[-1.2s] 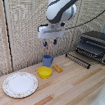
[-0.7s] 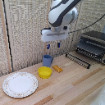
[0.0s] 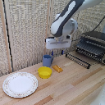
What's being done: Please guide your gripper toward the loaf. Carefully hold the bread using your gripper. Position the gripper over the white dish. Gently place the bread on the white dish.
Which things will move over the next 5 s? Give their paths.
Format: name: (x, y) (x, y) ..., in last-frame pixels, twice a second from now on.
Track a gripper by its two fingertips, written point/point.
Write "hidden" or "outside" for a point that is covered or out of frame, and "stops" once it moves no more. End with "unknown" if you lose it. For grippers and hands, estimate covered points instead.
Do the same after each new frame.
small golden bread loaf: (58, 69) (58, 69) (58, 69) (58, 68) (58, 68) (59, 66) (56, 57) (49, 50) (37, 52) (26, 60) (22, 70)
gripper: (63, 54)/(54, 55) (65, 61)/(57, 62) (64, 64)/(56, 66) (64, 67)/(56, 69) (64, 69)/(57, 70) (63, 67)/(58, 68) (61, 56)/(55, 57) (52, 50)/(46, 51) (40, 52)/(34, 52) (29, 59)/(21, 59) (23, 73)/(15, 74)

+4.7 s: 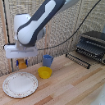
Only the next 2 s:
small golden bread loaf: (22, 64) (22, 74) (22, 80) (24, 79) (23, 83)
gripper: (25, 64)/(17, 64) (23, 77)/(15, 78) (25, 81)/(17, 82) (26, 79)/(19, 81) (25, 84)/(18, 85)

